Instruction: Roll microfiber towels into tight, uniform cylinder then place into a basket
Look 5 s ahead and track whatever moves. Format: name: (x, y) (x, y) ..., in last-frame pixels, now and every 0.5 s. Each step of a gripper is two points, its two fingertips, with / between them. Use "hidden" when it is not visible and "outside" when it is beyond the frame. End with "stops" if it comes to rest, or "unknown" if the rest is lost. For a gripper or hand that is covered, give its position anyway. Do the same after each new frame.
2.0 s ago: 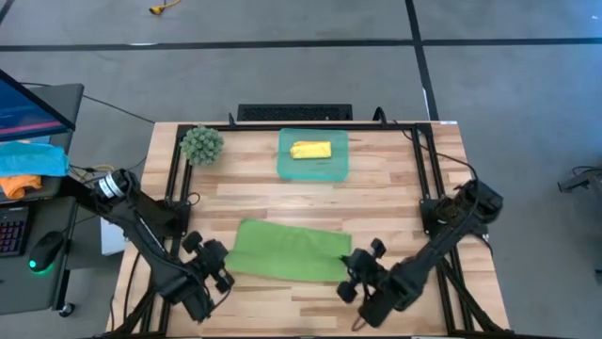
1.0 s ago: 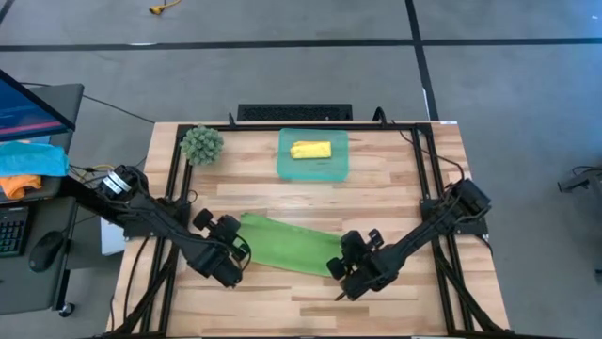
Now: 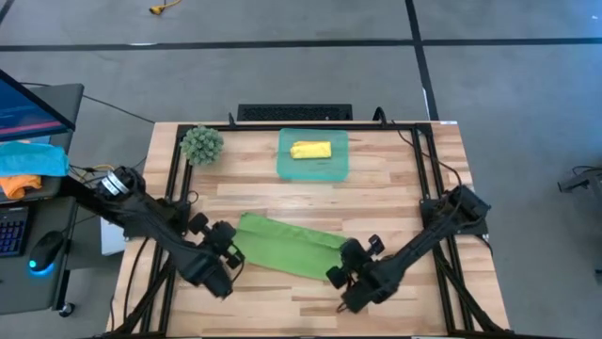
green microfiber towel: (290, 247) (291, 246) (291, 246) (291, 246) (291, 246) (291, 247) (291, 247) (291, 247) (278, 237) (262, 225) (262, 225)
robot's left gripper: (230, 229)/(230, 229) (235, 226)/(235, 226) (236, 225)/(236, 225) (236, 223)/(239, 228) (244, 224)/(249, 230) (284, 234)/(286, 238) (290, 248)/(290, 248) (293, 259)/(293, 259) (277, 249)/(277, 249) (279, 240)/(279, 240) (298, 259)/(298, 259)
robot's right gripper: (342, 249)/(342, 249) (344, 243)/(344, 243) (341, 240)/(342, 240) (339, 242)/(345, 238) (349, 231)/(355, 226) (354, 200)/(360, 196) (351, 197)/(358, 194) stops

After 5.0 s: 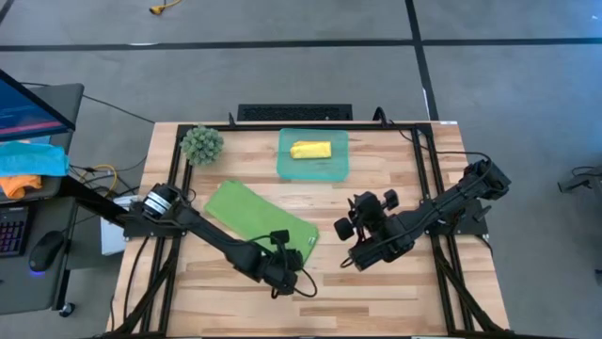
green microfiber towel: (262, 225) (262, 229) (255, 231) (254, 232) (254, 232) (255, 232) (255, 232) (262, 236) (267, 252) stops
robot's left gripper: (298, 259)/(298, 259) (289, 273)/(289, 273) (265, 281)/(265, 281) (243, 245)/(243, 245) (242, 224)/(242, 224) (248, 210)/(248, 210) (248, 204)/(248, 204) (258, 207)/(258, 207) (272, 226)/(272, 226) (280, 223)/(280, 223) (267, 240)/(267, 240)
robot's right gripper: (348, 199)/(354, 195) (344, 197)/(351, 193) (334, 186)/(341, 182) (332, 183)/(338, 178) (332, 185)/(338, 180) (330, 193)/(335, 187) (331, 204)/(337, 199) (333, 218)/(338, 213) (333, 221)/(338, 216) (332, 216)/(337, 211) (330, 211)/(335, 206)

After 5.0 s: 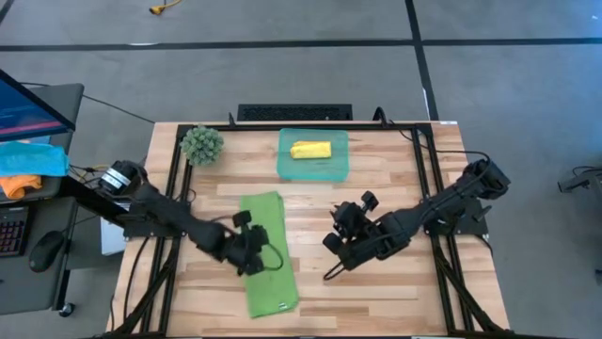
robot's left gripper: (267, 240)/(267, 240) (252, 255)/(252, 255) (243, 249)/(243, 249) (244, 248)/(244, 248) (247, 242)/(247, 242) (248, 241)/(248, 241) (244, 243)/(244, 243) stops
robot's right gripper: (330, 211)/(335, 206) (302, 222)/(306, 215) (279, 227)/(281, 220) (271, 237)/(273, 230) (277, 236)/(279, 229) (279, 237)/(280, 231) (277, 242)/(279, 236) (260, 246)/(261, 239) (271, 249)/(273, 243) (278, 247)/(280, 241) (286, 254)/(288, 248)

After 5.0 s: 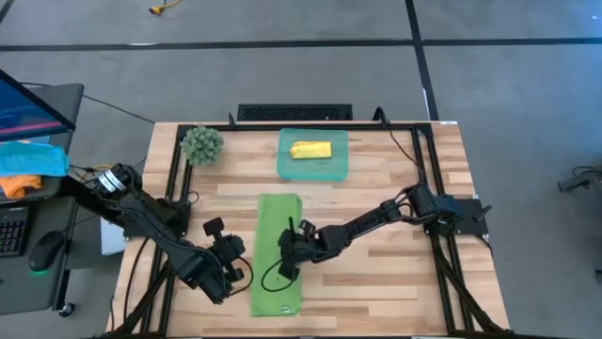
green microfiber towel: (277, 254) (286, 248) (292, 244) stops
robot's left gripper: (242, 241)/(242, 241) (241, 242)/(241, 242) (241, 241)/(243, 246) (257, 258)/(258, 269) (264, 269)/(264, 280) (267, 270)/(266, 281) (271, 277)/(269, 288) (270, 288)/(268, 299) (273, 292)/(269, 301) (272, 286)/(269, 295) (271, 290)/(270, 292)
robot's right gripper: (286, 254)/(288, 248) (293, 246)/(296, 240) (299, 239)/(302, 232) (313, 246)/(316, 239) (335, 249)/(338, 243) (345, 241)/(346, 238) (321, 267)/(321, 264) (318, 284)/(317, 273) (319, 294)/(315, 277) (310, 307)/(305, 291) (310, 304)/(306, 290)

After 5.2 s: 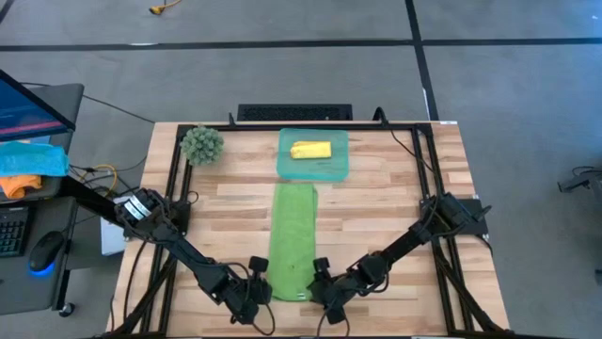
green microfiber towel: (293, 243) (295, 243) (297, 244) (299, 244) (300, 243) (300, 240) stops
robot's left gripper: (271, 290)/(271, 290) (272, 289)/(272, 289) (269, 294)/(269, 294) (263, 288)/(263, 288) (274, 247)/(274, 247) (280, 222)/(280, 222) (285, 216)/(285, 216) (284, 216)/(284, 216) (283, 220)/(284, 226) (293, 237)/(293, 244) (293, 240)/(293, 247)
robot's right gripper: (310, 301)/(307, 288) (310, 295)/(310, 293) (307, 307)/(307, 306) (304, 306)/(304, 306) (312, 266)/(312, 265) (321, 236)/(321, 236) (327, 226)/(327, 225) (325, 222)/(326, 222) (324, 220)/(324, 219) (321, 222)/(326, 215) (328, 222)/(335, 212)

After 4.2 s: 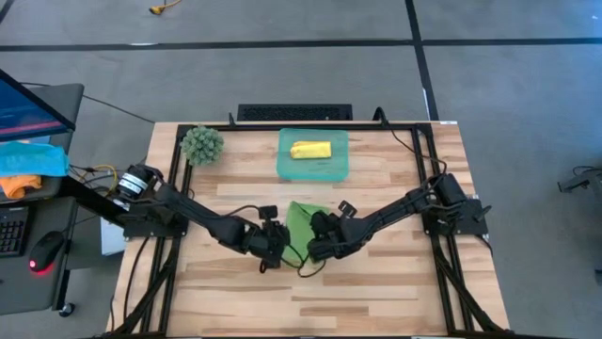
robot's left gripper: (286, 230)/(287, 237) (295, 239)/(294, 246) (289, 242)/(289, 249) (285, 254)/(286, 261) (289, 257)/(289, 265) (286, 256)/(286, 264) (286, 256)/(287, 263) (285, 254)/(286, 261) stops
robot's right gripper: (323, 220)/(325, 218) (323, 222)/(329, 213) (334, 235)/(338, 226) (327, 265)/(329, 255) (309, 267)/(311, 257) (303, 272)/(303, 269) (308, 268)/(308, 267) (311, 272)/(311, 272) (312, 265)/(312, 265) (316, 266)/(316, 266) (319, 266)/(319, 264)

